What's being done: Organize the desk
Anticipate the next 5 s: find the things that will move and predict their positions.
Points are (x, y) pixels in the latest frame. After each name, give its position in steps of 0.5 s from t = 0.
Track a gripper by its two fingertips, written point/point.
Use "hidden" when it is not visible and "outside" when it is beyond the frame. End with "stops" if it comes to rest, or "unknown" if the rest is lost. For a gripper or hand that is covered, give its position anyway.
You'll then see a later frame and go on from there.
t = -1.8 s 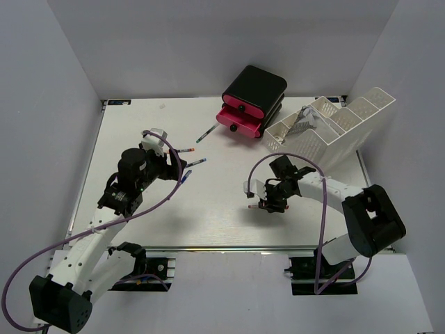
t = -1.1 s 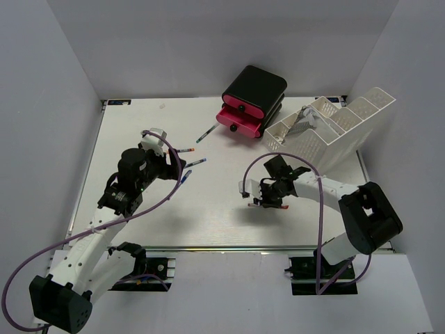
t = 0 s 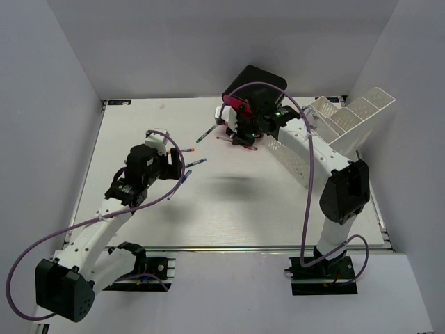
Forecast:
robot's right gripper: (232, 143)/(233, 142) (225, 122)/(225, 121) (225, 111)/(226, 111) (232, 110)/(233, 110) (231, 114)/(234, 109) (229, 110)/(229, 109) (222, 107)/(222, 107) (215, 111)/(215, 111) stops

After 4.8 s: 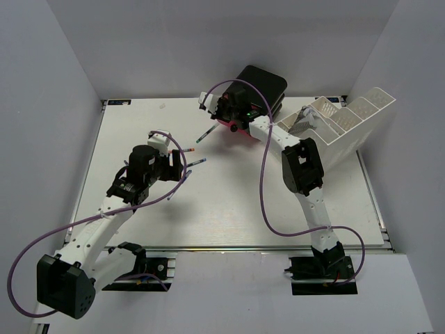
robot's left gripper: (164, 162)/(182, 166) (164, 162)/(182, 166) (164, 162)/(182, 166) (164, 162)/(182, 166) (164, 162)/(182, 166) (164, 162)/(182, 166) (165, 162)/(183, 166) (174, 171)/(185, 173) (176, 175)/(188, 177) (181, 179)/(188, 180) (180, 179)/(185, 181)
robot's right gripper: (216, 111)/(216, 111) (217, 112)/(217, 112) (219, 112)/(219, 112) (220, 109)/(220, 109) (216, 105)/(216, 105) (223, 139)/(225, 129) (229, 162)/(229, 154) (246, 164)/(246, 164) (255, 157)/(255, 157) (259, 155)/(259, 155) (261, 154)/(261, 154)

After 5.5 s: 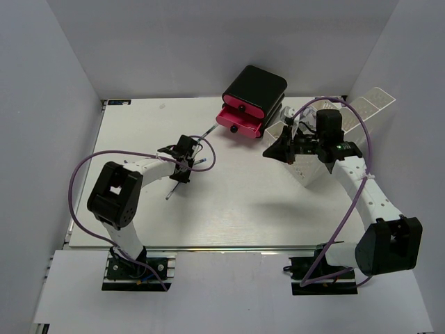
purple-blue pen: (179, 185) (179, 185) (207, 159) (224, 130) (235, 107) (237, 109) (238, 113) (239, 115) (241, 119) stops
robot's left gripper: (179, 179)/(182, 180) (182, 180)/(182, 180) (209, 149)/(210, 149) (227, 117)/(228, 117) (230, 103)/(230, 103) (232, 104)/(233, 103) (233, 110)/(233, 109) (234, 111)/(235, 110) (233, 114)/(235, 109) (234, 112)/(236, 107) (208, 109)/(208, 109)
robot's right gripper: (262, 153)/(262, 153) (264, 153)/(264, 153) (265, 152)/(265, 152) (271, 149)/(271, 149) (275, 147)/(275, 147) (277, 147)/(277, 147) (278, 146)/(278, 146) (278, 146)/(278, 146) (282, 144)/(282, 144) (283, 146)/(283, 146) (279, 149)/(279, 149)

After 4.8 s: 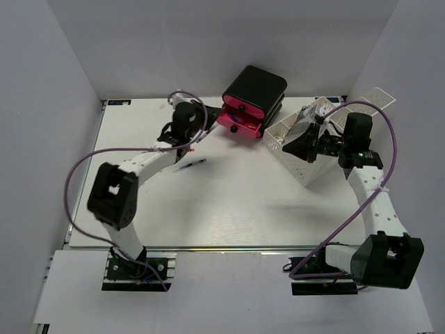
robot's left gripper: (221, 109)/(221, 109) (197, 134)/(209, 134) (177, 135)/(194, 140) (171, 134)/(189, 139) (170, 134)/(188, 139) (169, 133)/(188, 138) (169, 133)/(187, 138) (170, 133)/(188, 139) (193, 144)/(206, 148) (219, 132)/(230, 131) (228, 132)/(237, 130)
robot's right gripper: (282, 148)/(282, 148) (264, 155)/(264, 155) (245, 142)/(245, 142) (240, 134)/(240, 134) (243, 131)/(243, 131) (245, 125)/(245, 125) (249, 120)/(249, 120) (238, 136)/(238, 136) (242, 127)/(248, 118) (259, 136)/(260, 135) (264, 136)/(264, 135)

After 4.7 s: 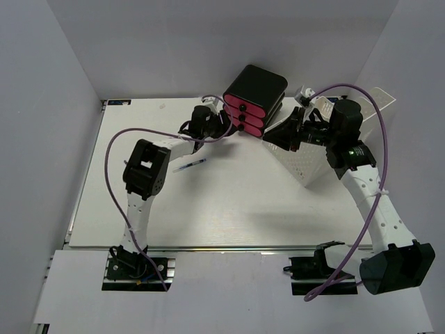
robot's left gripper: (227, 130)/(236, 128) (230, 129)/(238, 127) (233, 127)/(240, 125) (235, 129)/(242, 127) (237, 128)/(243, 126) (238, 130)/(245, 127) (240, 128)/(245, 126) (240, 129)/(244, 127) (236, 136)/(240, 135) (233, 141)/(238, 138) (230, 138)/(236, 136)

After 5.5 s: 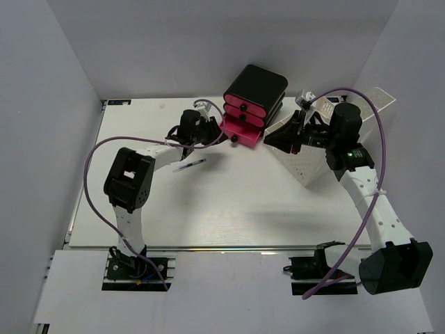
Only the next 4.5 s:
green pen: hidden (208, 132) (208, 132) (208, 132) (208, 132) (207, 131) (200, 133) (199, 126) (207, 124) (220, 128)
robot's left gripper: (223, 137)/(227, 137) (203, 128)/(209, 130) (197, 132)/(204, 134) (200, 131)/(207, 134) (201, 132)/(207, 135) (203, 133)/(205, 134) (197, 136)/(197, 136) (196, 130)/(196, 131) (204, 126)/(205, 127) (221, 132)/(221, 132)

